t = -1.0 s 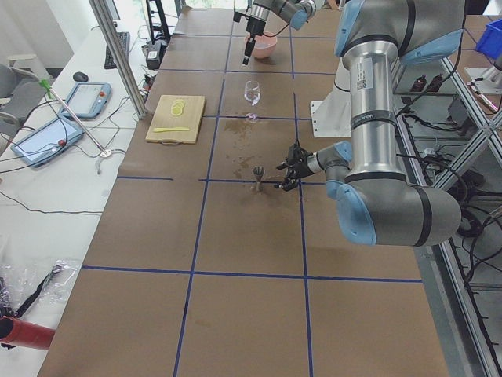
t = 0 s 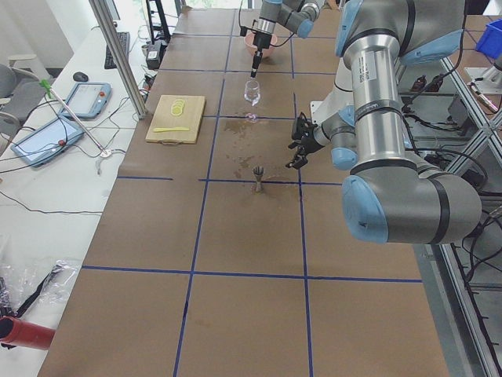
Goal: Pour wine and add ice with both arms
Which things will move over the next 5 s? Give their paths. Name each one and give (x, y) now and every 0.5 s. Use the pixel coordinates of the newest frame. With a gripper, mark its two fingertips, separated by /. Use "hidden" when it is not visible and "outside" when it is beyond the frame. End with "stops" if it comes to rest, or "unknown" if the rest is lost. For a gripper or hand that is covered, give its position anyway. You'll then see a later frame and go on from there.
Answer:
robot's left gripper: (287, 166)/(289, 149) (294, 160)/(297, 143) (295, 154)/(298, 137) (281, 149)/(288, 133) (261, 151)/(272, 137) (229, 164)/(243, 150) (211, 180)/(227, 165) (202, 206)/(216, 186) (199, 230)/(212, 208) (204, 255)/(216, 231) (214, 274)/(223, 247)
robot's right gripper: (252, 78)/(252, 78) (252, 79)/(252, 78) (251, 77)/(252, 75) (248, 72)/(250, 70) (242, 60)/(245, 59) (234, 43)/(236, 39) (231, 24)/(231, 17) (235, 14)/(232, 5) (243, 5)/outside (251, 2)/outside (252, 2)/outside

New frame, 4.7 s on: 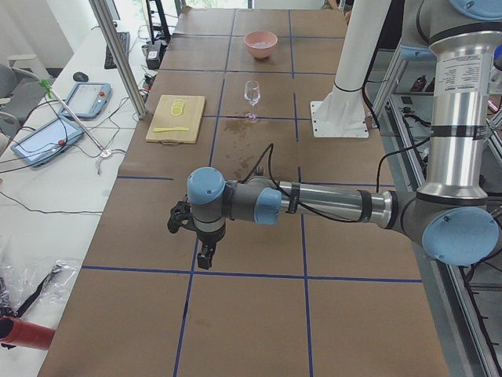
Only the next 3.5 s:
robot's left gripper: (209, 264)/(219, 238) (216, 278)/(224, 251) (216, 279)/(223, 251) (215, 279)/(221, 251) stops

